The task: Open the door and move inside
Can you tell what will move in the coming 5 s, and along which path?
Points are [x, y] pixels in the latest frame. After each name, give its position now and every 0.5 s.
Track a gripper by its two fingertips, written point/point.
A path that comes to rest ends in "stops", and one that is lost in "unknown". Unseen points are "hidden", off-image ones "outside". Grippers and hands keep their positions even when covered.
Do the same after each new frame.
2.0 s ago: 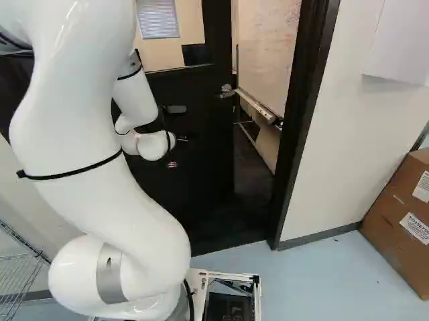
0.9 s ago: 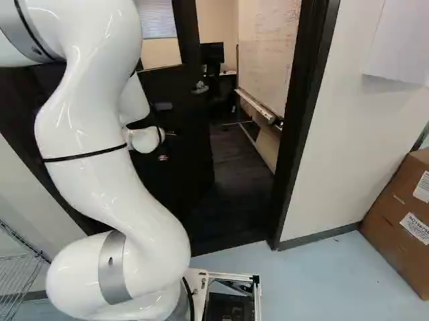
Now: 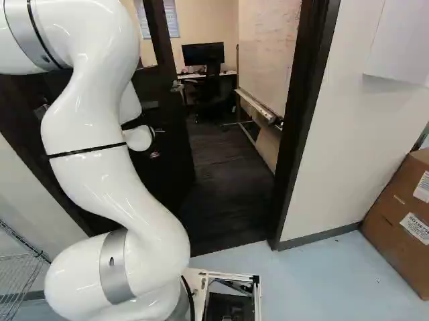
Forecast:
dark door with window: [125, 108] [119, 107] [113, 106] [110, 106] [107, 106] [104, 106] stops
black robot gripper: [143, 120]/[166, 121] [137, 119]/[160, 120] [132, 119]/[155, 120] [135, 119]/[157, 120] [137, 120]/[160, 121] [140, 120]/[163, 121] [144, 121]/[168, 122] [147, 122]/[173, 122] [156, 127]/[185, 128] [167, 134]/[198, 134] [173, 142]/[208, 143]

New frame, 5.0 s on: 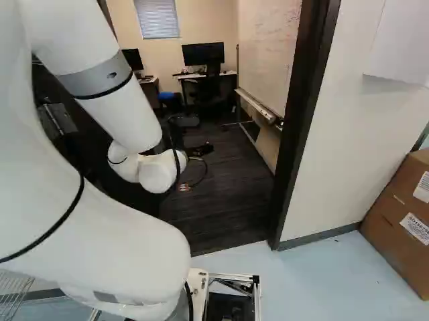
dark door with window: [103, 106] [103, 106] [105, 107] [106, 109] [101, 113] [92, 121] [84, 129] [82, 140] [83, 151] [77, 165] [61, 182]
black robot gripper: [173, 142]/[208, 143] [176, 148]/[213, 149] stops

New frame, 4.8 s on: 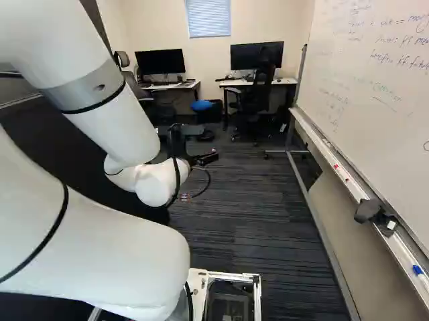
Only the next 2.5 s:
dark door with window: [68, 175] [51, 192] [35, 214] [21, 272] hidden hidden

